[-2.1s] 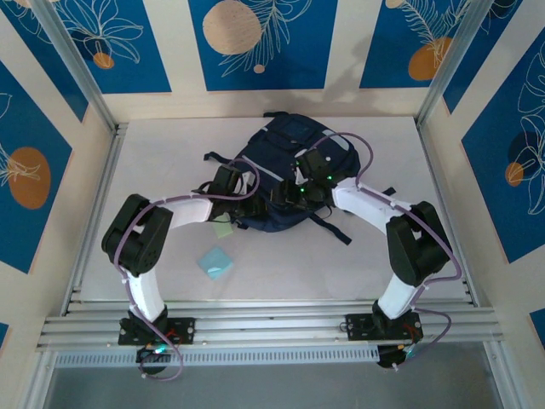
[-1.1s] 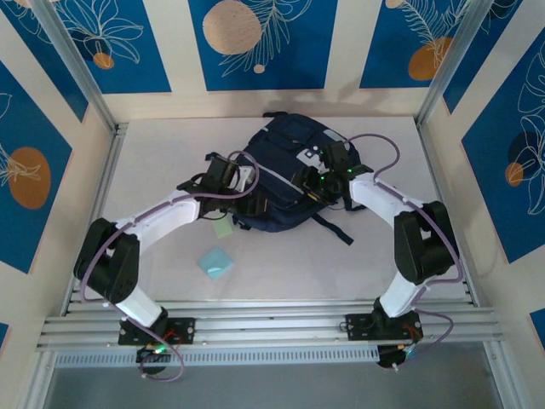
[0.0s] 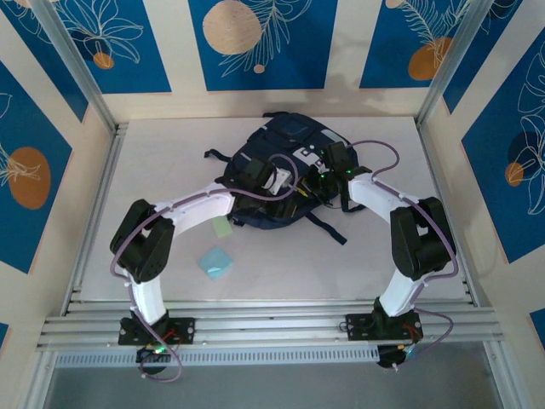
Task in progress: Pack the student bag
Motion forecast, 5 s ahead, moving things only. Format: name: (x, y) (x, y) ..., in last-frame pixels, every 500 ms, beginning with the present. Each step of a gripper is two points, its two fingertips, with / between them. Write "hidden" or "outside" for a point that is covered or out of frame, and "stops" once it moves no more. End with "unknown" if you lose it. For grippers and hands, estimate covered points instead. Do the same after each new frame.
navy backpack: (290, 170) (290, 167) (290, 170) (291, 173) (298, 181) (301, 185) (299, 182) (299, 181) stops
robot's left gripper: (280, 205)/(293, 211) (283, 202)/(285, 203) (277, 206)/(278, 206) (252, 195)/(252, 195) (289, 210)/(289, 210) (298, 209)/(298, 209) (283, 212)/(284, 213) (251, 186)/(251, 186) (221, 188)/(248, 190) (208, 220)/(236, 217) (208, 226)/(231, 222)
robot's right gripper: (297, 187)/(298, 187) (298, 183)/(298, 184) (305, 183)/(305, 183) (315, 184)/(316, 184) (335, 165)/(348, 175) (328, 191)/(337, 205) (326, 193)/(326, 193) (317, 190)/(318, 190) (303, 181)/(319, 198) (308, 185)/(330, 196) (311, 192)/(334, 201)

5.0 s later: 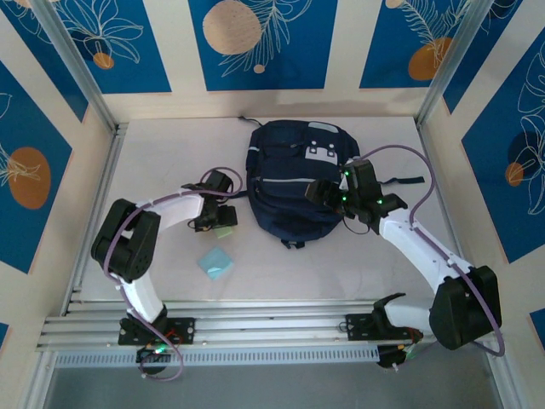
green sticky note pad: (221, 226) (220, 225) (236, 192) (254, 197) (255, 199) (303, 189) (349, 189) (359, 188) (356, 190) (330, 194) (310, 190)
robot's left gripper: (208, 226)/(231, 222) (213, 224)/(225, 222) (230, 189)/(242, 184) (251, 195)/(259, 187) (249, 198)/(260, 186) (244, 180)/(269, 175) (284, 176)/(304, 191) (292, 187)/(305, 205) (305, 188)/(305, 188) (306, 174)/(306, 175) (307, 172)/(308, 172)
robot's right gripper: (311, 192)/(334, 202) (302, 194)/(326, 201) (272, 207)/(292, 208) (246, 211)/(262, 209) (255, 202)/(255, 202) (295, 198)/(295, 198) (355, 197)/(355, 197) (356, 198)/(356, 198) (356, 198)/(356, 198) (332, 203)/(332, 203) (302, 189)/(303, 189)

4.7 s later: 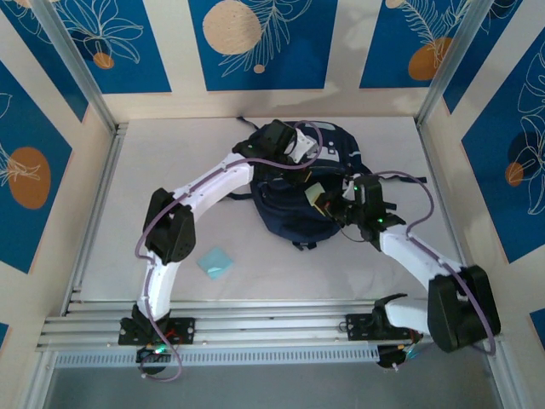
green sticky note pad: (315, 194) (307, 187) (305, 183) hidden hidden hidden hidden hidden hidden hidden hidden
blue sticky note pad: (215, 262) (215, 262) (215, 262) (215, 262) (215, 262) (215, 263) (215, 265) (214, 266) (231, 237) (241, 218) (240, 212)
robot's left gripper: (307, 174)/(307, 174) (307, 170)/(308, 170) (306, 169)/(307, 169) (262, 172)/(289, 182) (214, 228)/(242, 236) (205, 254)/(233, 261) (202, 268)/(230, 276) (204, 271)/(225, 276) (238, 231)/(252, 236) (251, 209)/(265, 217) (225, 216)/(249, 226)
robot's right gripper: (315, 201)/(315, 201) (300, 180)/(301, 182) (311, 181)/(321, 192) (320, 188)/(342, 201) (309, 191)/(333, 202) (313, 188)/(337, 201) (316, 187)/(339, 201) (317, 186)/(340, 200) (300, 190)/(320, 199) (290, 188)/(304, 195) (290, 188)/(306, 195)

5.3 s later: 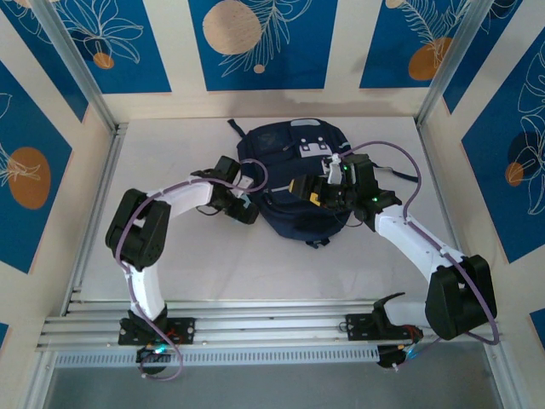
blue sticky note pad: (238, 206) (239, 215) (239, 221) (238, 223) (241, 216) (249, 196) (261, 192) (281, 192) (305, 185) (329, 184) (354, 193)
robot's left gripper: (229, 206)/(252, 217) (230, 212)/(253, 221) (227, 222)/(252, 231) (225, 217)/(251, 227) (225, 221)/(245, 229) (232, 205)/(250, 211) (256, 194)/(271, 201) (267, 201)/(280, 209) (259, 193)/(281, 206) (278, 182)/(298, 199) (299, 190)/(308, 204)
robot's right gripper: (290, 188)/(307, 196) (291, 189)/(308, 197) (290, 189)/(308, 197) (291, 188)/(309, 196) (293, 189)/(311, 196) (292, 187)/(308, 194) (280, 185)/(292, 191) (275, 186)/(281, 189) (287, 186)/(287, 187) (352, 179)/(352, 179) (366, 187)/(366, 187)

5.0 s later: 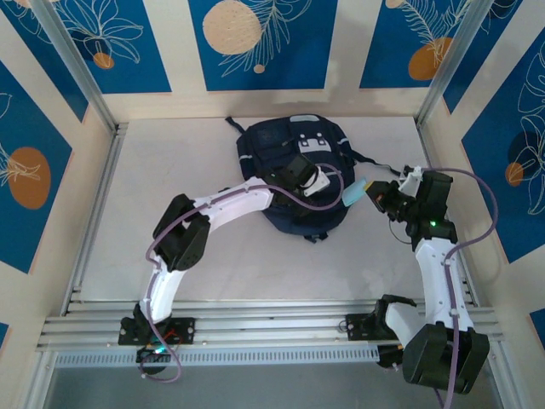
navy backpack: (297, 172) (296, 165) (295, 162) (293, 159) (293, 158) (293, 158) (293, 158) (292, 158) (291, 158) (297, 165) (301, 174)
blue sticky note pad: (354, 193) (350, 195) (349, 196) (349, 196) (349, 196) (349, 196) (349, 196) (350, 194) (351, 194) (339, 193) (319, 186)
robot's left gripper: (299, 190)/(308, 203) (308, 179)/(308, 179) (300, 183)/(310, 193) (295, 179)/(303, 185) (292, 176)/(303, 183) (289, 172)/(303, 181) (287, 173)/(304, 186) (283, 175)/(298, 187) (291, 175)/(291, 175) (307, 166)/(307, 166) (316, 168)/(316, 168)
robot's right gripper: (366, 187)/(366, 187) (362, 191)/(363, 191) (362, 190)/(362, 191) (361, 190)/(361, 191) (361, 191)/(361, 191) (361, 191)/(361, 191) (361, 191)/(361, 192) (362, 189)/(362, 189) (363, 188)/(363, 188) (355, 187)/(355, 187) (327, 180)/(328, 181)

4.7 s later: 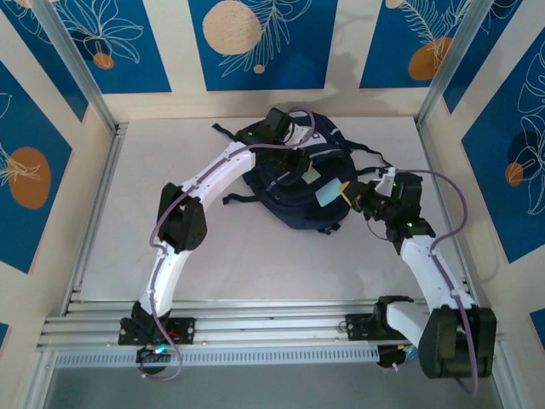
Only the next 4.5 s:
navy backpack: (299, 169) (303, 177) (303, 181) (303, 183) (302, 183) (300, 183) stops
green sticky note pad: (310, 174) (317, 182) (318, 186) hidden hidden hidden hidden hidden hidden hidden
blue sticky note pad: (329, 193) (313, 181) (317, 185) hidden hidden hidden hidden hidden hidden hidden
robot's left gripper: (311, 168)/(311, 168) (317, 170)/(317, 170) (316, 171)/(319, 171) (272, 174)/(284, 172) (271, 205)/(282, 207) (280, 217)/(282, 218) (292, 233)/(292, 234) (311, 222)/(318, 226) (262, 204)/(280, 205) (271, 204)/(287, 202)
robot's right gripper: (342, 187)/(342, 188) (320, 174)/(321, 174) (321, 173)/(328, 184) (337, 194)/(351, 207) (330, 205)/(344, 219) (329, 205)/(340, 216) (323, 207)/(331, 215) (326, 203)/(334, 210) (311, 207)/(322, 212) (295, 210)/(313, 209)

